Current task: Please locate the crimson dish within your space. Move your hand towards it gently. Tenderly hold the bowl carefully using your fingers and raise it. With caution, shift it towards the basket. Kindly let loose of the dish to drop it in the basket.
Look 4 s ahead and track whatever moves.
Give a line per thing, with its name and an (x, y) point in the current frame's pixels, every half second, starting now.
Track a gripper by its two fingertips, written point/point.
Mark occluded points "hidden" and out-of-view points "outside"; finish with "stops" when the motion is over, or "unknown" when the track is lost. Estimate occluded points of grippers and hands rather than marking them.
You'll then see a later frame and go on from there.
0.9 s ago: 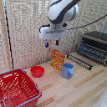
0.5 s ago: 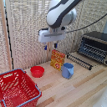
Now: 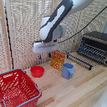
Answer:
red plastic bowl: (37, 72) (37, 72) (37, 72) (38, 71) (37, 67) (37, 56) (33, 47) (22, 46) (10, 60)
gripper: (49, 56)/(40, 58) (46, 66)/(37, 67) (46, 70)/(38, 72) (45, 70)/(40, 72) (43, 67)/(42, 68) (44, 55)/(44, 55) (41, 46)/(40, 46) (31, 44)/(31, 44) (18, 58)/(18, 58)

